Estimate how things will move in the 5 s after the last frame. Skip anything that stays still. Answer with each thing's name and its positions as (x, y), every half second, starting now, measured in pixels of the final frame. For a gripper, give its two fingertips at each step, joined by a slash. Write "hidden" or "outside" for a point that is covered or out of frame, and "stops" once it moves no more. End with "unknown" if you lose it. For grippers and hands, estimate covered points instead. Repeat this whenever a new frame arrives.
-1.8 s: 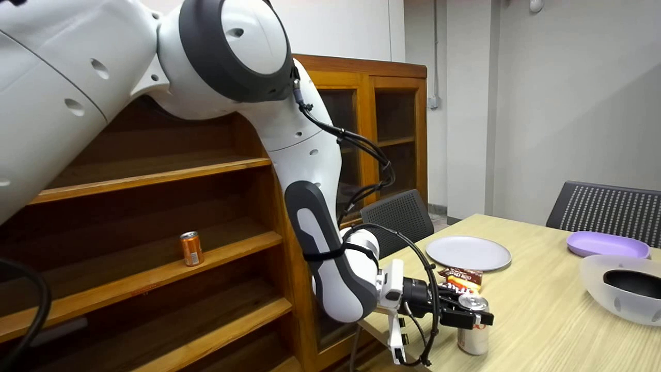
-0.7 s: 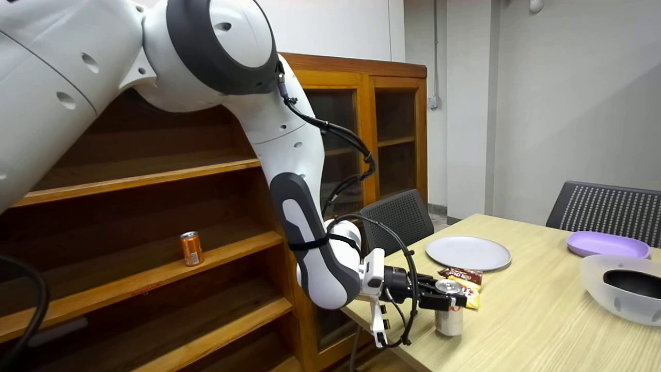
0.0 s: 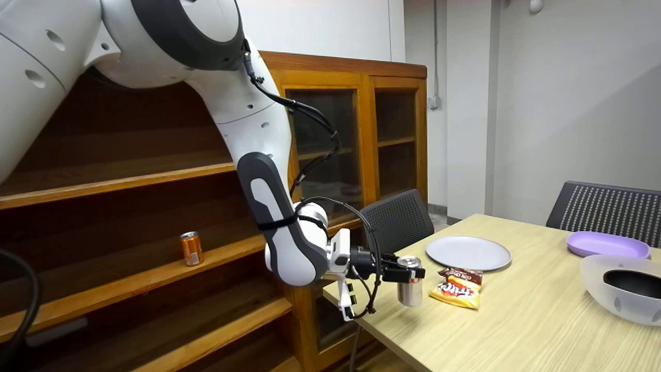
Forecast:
silver soda can: (410, 281) (381, 269) (352, 257) (323, 246) (295, 240) (272, 238) (259, 234) (249, 233) (246, 231) (234, 229) (217, 226)
gripper: (424, 273)/(415, 265) (394, 257)/(385, 251) (365, 244)/(357, 240) (334, 235)/(326, 233) (303, 228)/(295, 227) (280, 226)/(272, 226) (267, 221)/(258, 222) (257, 220)/(246, 223) (251, 216)/(239, 221) (242, 213)/(229, 219) (224, 211)/(210, 217)

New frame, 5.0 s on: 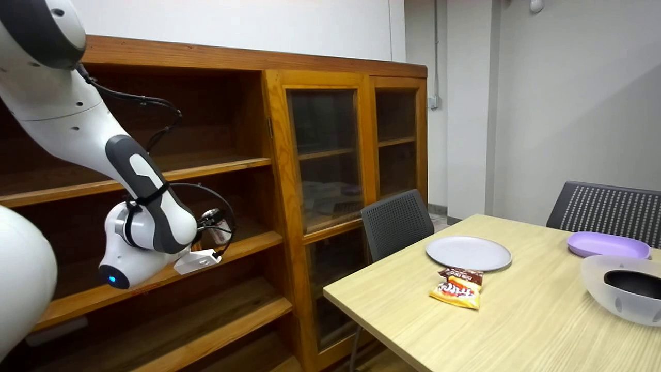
silver soda can: (217, 226) (215, 224) (213, 222) (219, 222) (231, 225) (234, 227) (232, 228) (232, 230) (234, 231) (237, 231) (241, 230)
gripper: (224, 211)/(210, 217) (222, 209)/(208, 215) (218, 207)/(205, 213) (226, 206)/(212, 212) (237, 209)/(224, 215) (240, 211)/(228, 217) (238, 213)/(226, 219) (236, 215)/(224, 221) (239, 217)/(227, 223) (242, 217)/(230, 223) (246, 217)/(234, 222)

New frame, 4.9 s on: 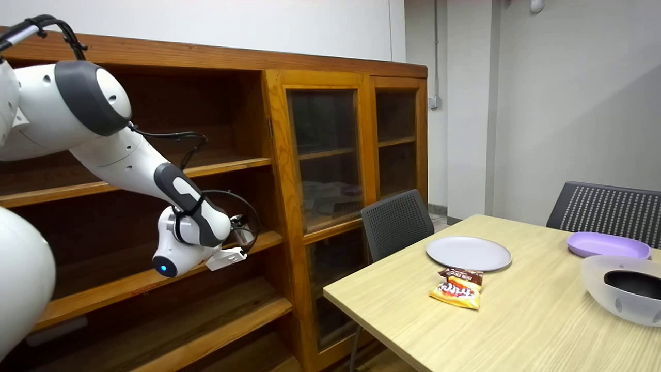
silver soda can: (241, 230) (245, 230) (249, 230) (252, 231) stops
gripper: (246, 217)/(234, 222) (251, 218)/(239, 223) (256, 217)/(245, 223) (259, 215)/(245, 222) (261, 214)/(244, 222) (261, 214)/(244, 221) (261, 214)/(244, 222) (257, 215)/(239, 223) (253, 218)/(235, 226) (253, 222)/(235, 232) (266, 227)/(247, 237)

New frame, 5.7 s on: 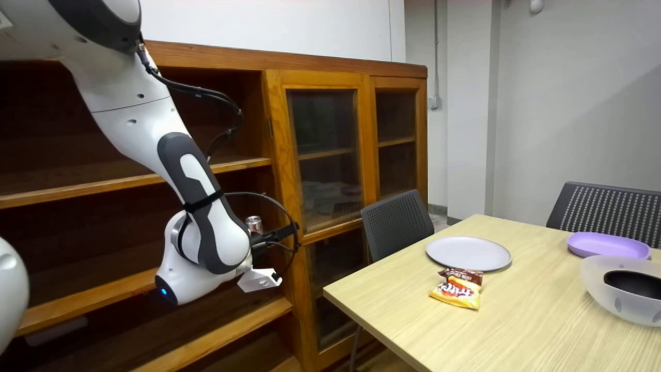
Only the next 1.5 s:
gripper: (296, 225)/(278, 234) (311, 225)/(293, 230) (320, 228)/(306, 232) (324, 231)/(310, 236)

